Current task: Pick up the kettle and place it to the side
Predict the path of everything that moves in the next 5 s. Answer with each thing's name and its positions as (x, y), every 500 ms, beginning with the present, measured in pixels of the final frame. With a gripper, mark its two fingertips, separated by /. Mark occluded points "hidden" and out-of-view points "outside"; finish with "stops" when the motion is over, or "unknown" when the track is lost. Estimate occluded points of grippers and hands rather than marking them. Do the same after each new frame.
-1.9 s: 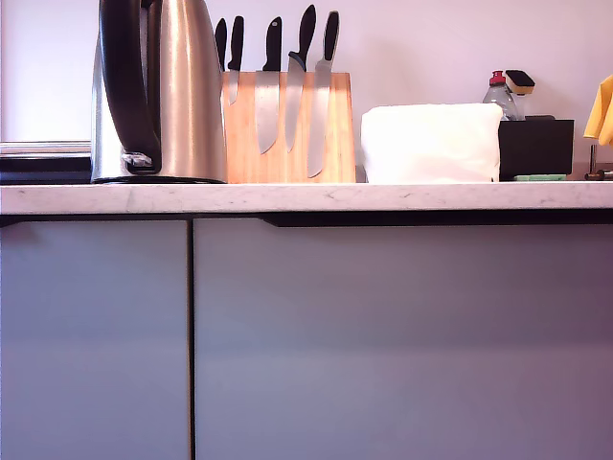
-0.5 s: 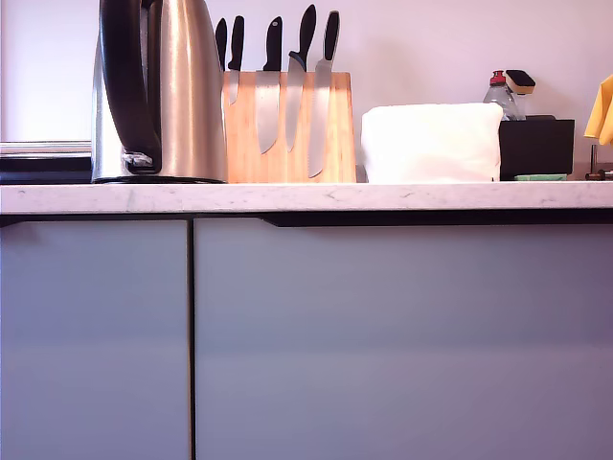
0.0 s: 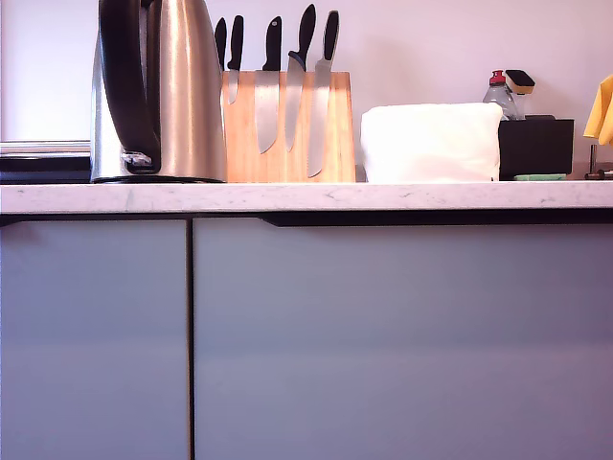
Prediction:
left black gripper: outside (109, 23)/(105, 34) (147, 28)/(143, 41) (174, 30)/(170, 44) (182, 29)/(178, 42) (188, 26)/(183, 40) (194, 24)/(189, 38) (197, 23)/(193, 37) (199, 23)/(194, 37) (196, 26)/(191, 40) (192, 28)/(187, 43)

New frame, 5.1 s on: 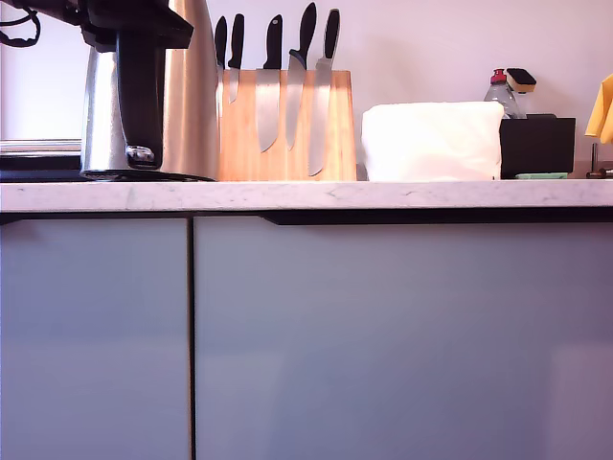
stainless steel kettle with black handle: (150, 79) (151, 79) (151, 79) (151, 79) (157, 79) (163, 80) (170, 80) stops
left black gripper: (192, 29)/(187, 44) (193, 29)/(189, 44) (193, 28)/(189, 43) (193, 28)/(188, 43) (195, 36)/(190, 51) (197, 47)/(192, 60) (200, 57)/(194, 70) (181, 66)/(174, 84) (178, 71)/(174, 86) (180, 69)/(178, 81) (182, 69)/(178, 80)
right black gripper: outside outside (220, 0)/(230, 0) (190, 0)/(199, 0) (176, 3)/(184, 0) (168, 7)/(174, 0) (161, 11)/(165, 0) (160, 25)/(160, 3) (157, 24)/(154, 7) (153, 20)/(149, 9) (153, 21)/(149, 10)

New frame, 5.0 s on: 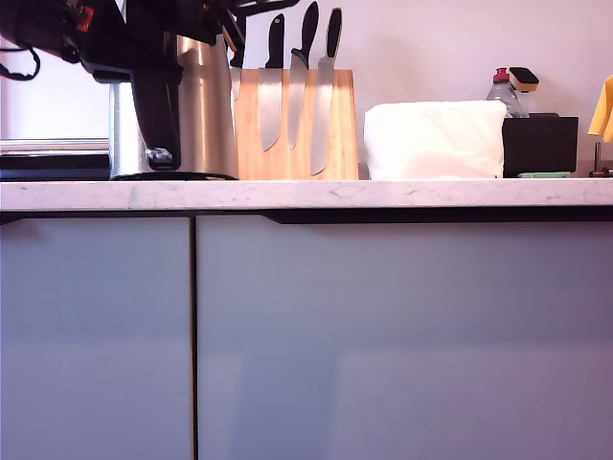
stainless steel kettle with black handle: (172, 80) (165, 73) (166, 75) (164, 75) (156, 73) (156, 71) (162, 64) (183, 47) (207, 55) (248, 72) (284, 83)
left black gripper: (182, 69)/(178, 80) (177, 51)/(172, 62) (181, 59)/(173, 70) (181, 59)/(173, 70) (176, 57)/(168, 68) (181, 52)/(172, 64) (192, 40)/(182, 53) (221, 16)/(211, 28) (251, 22)/(242, 32) (296, 44)/(285, 55) (336, 58)/(325, 68)
right black gripper: (153, 21)/(149, 10) (148, 10)/(144, 2) (151, 14)/(147, 5) (150, 14)/(146, 5) (147, 11)/(142, 3) (150, 8)/(146, 1) (156, 4)/(151, 0) outside outside outside (307, 17)/(297, 8)

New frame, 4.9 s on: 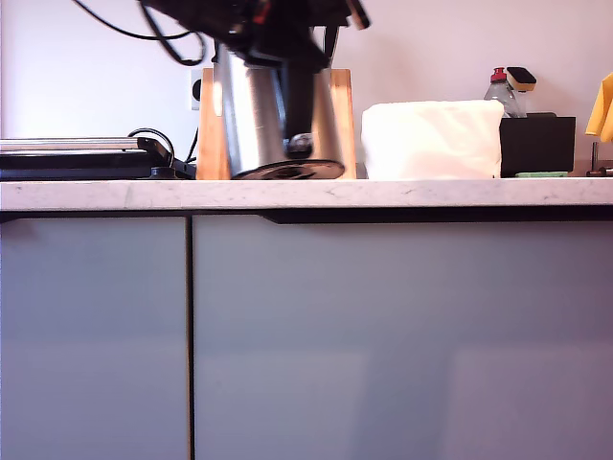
stainless steel kettle with black handle: (278, 84) (305, 82) (317, 89) (338, 91) (370, 96) stops
left black gripper: (328, 60)/(317, 71) (362, 51)/(350, 62) (372, 58)/(360, 70) (382, 55)/(368, 67) (374, 49)/(360, 67) (372, 51)/(358, 71) (353, 22)/(344, 35) outside (207, 11)/(201, 17) (195, 30)/(190, 36) (164, 42)/(159, 48)
right black gripper: (299, 19)/(289, 10) (332, 11)/(321, 3) (344, 18)/(332, 8) (369, 13)/(354, 4) (429, 36)/(394, 24) (427, 49)/(397, 32) outside outside outside outside outside

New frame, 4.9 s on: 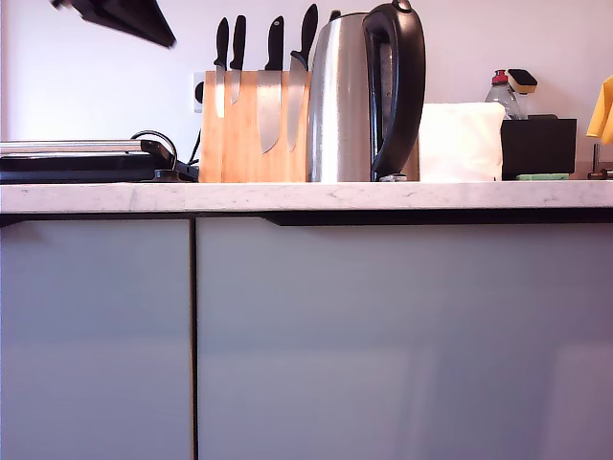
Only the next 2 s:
left black gripper: (175, 41)/(170, 47) (120, 45)/(115, 51) (58, 75)/(53, 81) outside outside

